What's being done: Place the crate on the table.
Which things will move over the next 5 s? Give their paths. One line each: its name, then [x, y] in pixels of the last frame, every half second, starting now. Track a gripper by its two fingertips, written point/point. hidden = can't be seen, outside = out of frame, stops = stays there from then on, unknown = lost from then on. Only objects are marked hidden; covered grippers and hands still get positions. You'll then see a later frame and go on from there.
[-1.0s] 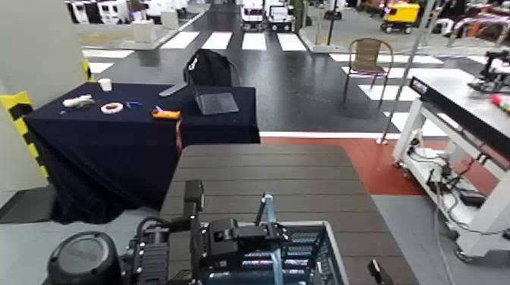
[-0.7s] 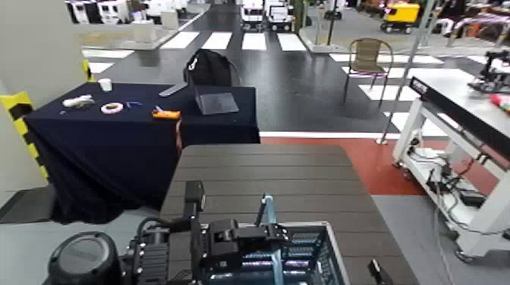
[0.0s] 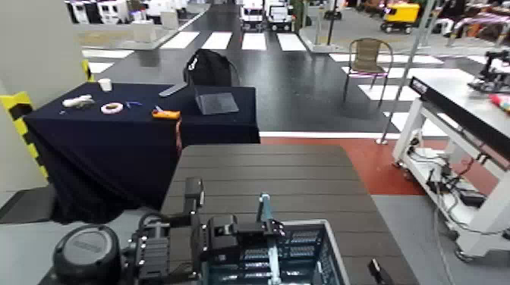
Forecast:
blue plastic crate with handle: [272, 269] [266, 259] [268, 247] [268, 236] [267, 222] [273, 220] [267, 222] [266, 225] stops
robot's left gripper: [285, 229]/[285, 229] [279, 218]/[280, 217] [281, 205]/[281, 204] [284, 190]/[284, 189] [282, 177]/[282, 177] [284, 175]/[284, 175] [280, 176]/[280, 175] [276, 179]/[281, 174] [266, 186]/[279, 170] [247, 180]/[267, 167] [217, 168]/[244, 163]

